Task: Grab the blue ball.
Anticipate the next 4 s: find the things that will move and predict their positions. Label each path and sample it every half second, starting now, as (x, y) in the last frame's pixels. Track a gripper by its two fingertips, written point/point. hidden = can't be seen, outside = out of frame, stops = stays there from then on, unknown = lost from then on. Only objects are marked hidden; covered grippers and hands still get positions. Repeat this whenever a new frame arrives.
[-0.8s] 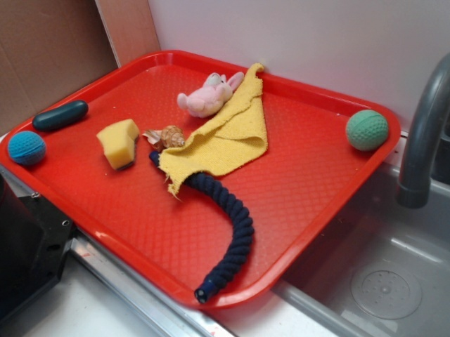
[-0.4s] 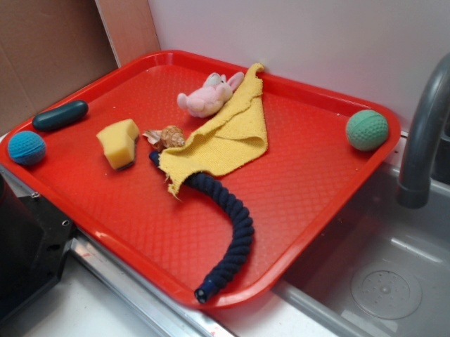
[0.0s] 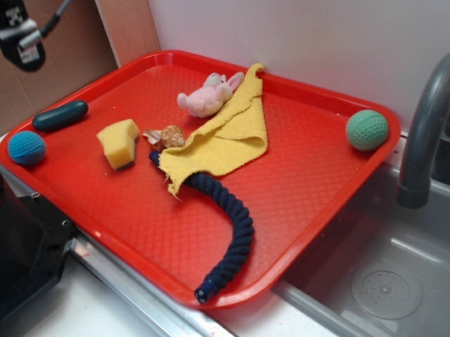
blue ball: (27, 148) (34, 145) (35, 145) (28, 149) (25, 147) (29, 145) (32, 144) (37, 141) (42, 138)
robot's right gripper: (4, 42)/(33, 59) (39, 134)/(60, 157) (55, 144)/(76, 168) (27, 101)/(51, 127) outside/(18, 129) (19, 136)/(42, 157) (40, 142)/(59, 162) (38, 143)/(49, 155) (40, 140)/(48, 148)

